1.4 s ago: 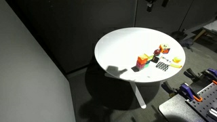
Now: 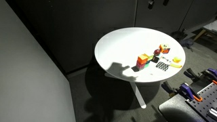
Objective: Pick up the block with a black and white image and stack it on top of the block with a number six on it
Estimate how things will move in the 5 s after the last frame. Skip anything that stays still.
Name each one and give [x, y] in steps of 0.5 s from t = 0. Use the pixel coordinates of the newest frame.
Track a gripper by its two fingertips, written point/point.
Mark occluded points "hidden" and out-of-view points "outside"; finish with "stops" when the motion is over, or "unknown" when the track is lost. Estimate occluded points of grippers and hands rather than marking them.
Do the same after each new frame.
gripper: [165, 5]/[151, 9] [162, 10]/[149, 13] [165, 17]/[153, 19] [170, 20]/[159, 22] [173, 20]/[161, 22] [173, 20]/[161, 22] [177, 23]/[165, 25] [180, 30]/[169, 32] [180, 37]/[171, 40] [182, 44]/[173, 48] [183, 49]/[174, 53]

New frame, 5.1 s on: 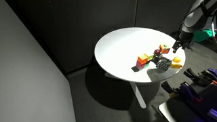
black and white patterned block: [164, 64] [164, 64] [164, 64] [164, 64] [164, 64] [164, 64] [164, 64] [164, 63] [164, 60] [166, 56] [167, 50]
gripper: [183, 49]/[174, 53] [183, 49]/[174, 53] [181, 52]/[173, 55] [177, 54]/[170, 58] [171, 57]/[166, 61] [169, 59]/[164, 64] [168, 61]/[164, 66] [166, 61]/[164, 63] [167, 58]/[165, 60] [169, 54]/[167, 55] [170, 48]/[168, 49]

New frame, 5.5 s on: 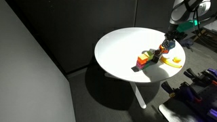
black and white patterned block: [169, 44] [171, 41] [171, 40] [168, 40] [166, 41] [166, 42] [166, 42] [167, 42] [167, 42] [166, 42] [165, 42]
gripper: [171, 43]/[169, 43] [173, 39]/[171, 40] [173, 38]/[171, 39] [171, 39]/[169, 39] [169, 39]/[166, 40] [169, 40]/[166, 41] [169, 41]/[167, 41] [171, 41]/[165, 41] [173, 40]/[164, 41] [171, 40]/[162, 41] [170, 40]/[161, 41]

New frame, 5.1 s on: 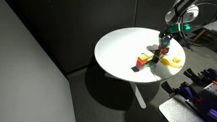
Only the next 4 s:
gripper: [170, 40]/[161, 41] [171, 39]/[161, 40] [171, 39]/[162, 40] [170, 38]/[161, 40] [170, 37]/[161, 39] [170, 38]/[161, 40] [173, 38]/[164, 40] [175, 35]/[166, 38] [176, 34]/[167, 37]

